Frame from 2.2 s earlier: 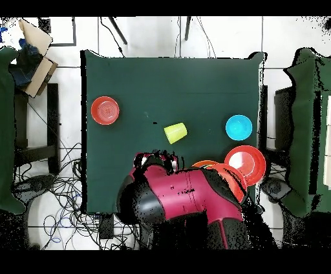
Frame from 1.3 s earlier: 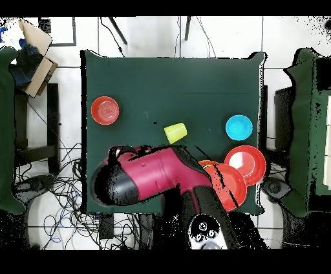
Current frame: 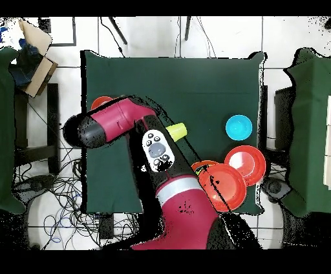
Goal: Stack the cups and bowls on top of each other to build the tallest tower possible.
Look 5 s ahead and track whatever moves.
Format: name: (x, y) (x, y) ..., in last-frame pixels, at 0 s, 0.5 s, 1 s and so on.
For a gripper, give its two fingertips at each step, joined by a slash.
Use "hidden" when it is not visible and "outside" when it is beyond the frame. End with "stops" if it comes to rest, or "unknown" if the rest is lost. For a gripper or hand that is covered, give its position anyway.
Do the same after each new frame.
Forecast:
gripper: (101, 115)/(112, 114) (116, 126)/(125, 125) (123, 137)/(132, 135) (123, 135)/(132, 133) (120, 129)/(130, 128) (119, 119)/(129, 118) (117, 111)/(128, 110) (114, 114)/(124, 113) (113, 120)/(122, 119) (116, 114)/(120, 113) (117, 109)/(118, 109)

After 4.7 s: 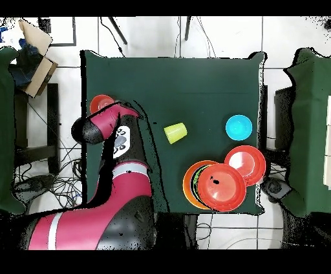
small red bowl: (104, 109) (105, 118) (109, 119) (116, 134) (133, 144) (150, 148) (157, 154) (163, 157) (159, 161) (163, 167) (174, 174)
gripper: (117, 110)/(118, 110) (117, 110)/(117, 110) (126, 120)/(126, 120) (134, 135)/(134, 135) (152, 143)/(152, 143) (169, 147)/(169, 147) (175, 153)/(175, 153) (184, 156)/(184, 156) (178, 158)/(178, 158) (184, 161)/(184, 161) (192, 168)/(192, 168)

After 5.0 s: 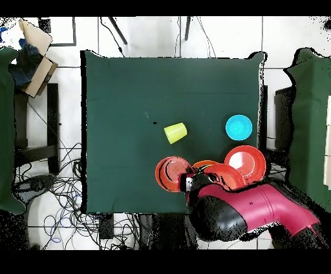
small red bowl: (174, 174) (180, 181) (184, 180) (189, 175) (204, 172) (227, 178) (235, 193) (225, 187) (219, 183) stops
gripper: (192, 168)/(192, 168) (198, 174)/(198, 174) (201, 172)/(201, 172) (207, 166)/(207, 166) (219, 163)/(219, 163) (244, 171)/(244, 171) (249, 188)/(253, 188) (237, 193)/(249, 190) (231, 193)/(244, 189) (201, 182)/(212, 175) (158, 159)/(169, 151)

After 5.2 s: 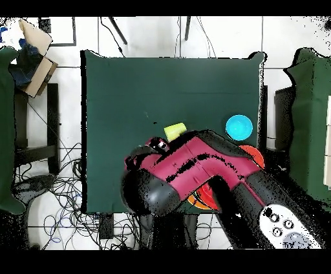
gripper: (144, 146)/(154, 138) (130, 119)/(142, 111) (145, 103)/(157, 97) (157, 99)/(169, 95) (166, 99)/(177, 95) (168, 100)/(179, 95) (164, 111)/(174, 106) (162, 116)/(171, 111) (167, 120)/(177, 116) (172, 126)/(181, 121) (163, 130)/(172, 126)

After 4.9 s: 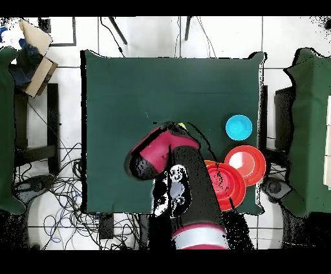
gripper: (163, 129)/(173, 126) (186, 125)/(196, 124) (199, 126)/(210, 126) (195, 127)/(205, 126) (193, 125)/(203, 125) (182, 125)/(192, 124) (167, 126)/(177, 125) (159, 132)/(168, 130) (162, 135)/(171, 133) (167, 132)/(176, 130) (172, 123)/(175, 122)

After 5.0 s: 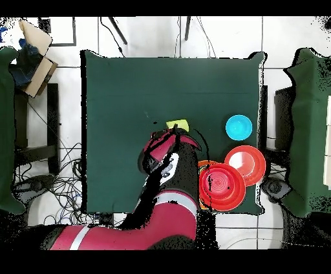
yellow-green cup: (178, 128) (179, 126) (179, 125) (174, 124) (179, 128) (177, 130) (177, 139) (179, 154) (181, 167) (185, 178) (192, 194)
gripper: (168, 127)/(175, 125) (174, 120)/(176, 120) (178, 119)/(179, 119) (184, 121)/(184, 121) (195, 130)/(195, 130) (187, 123)/(187, 123) (188, 133)/(188, 133) (195, 155)/(195, 155) (193, 164)/(193, 164) (200, 178)/(200, 178) (204, 194)/(204, 194)

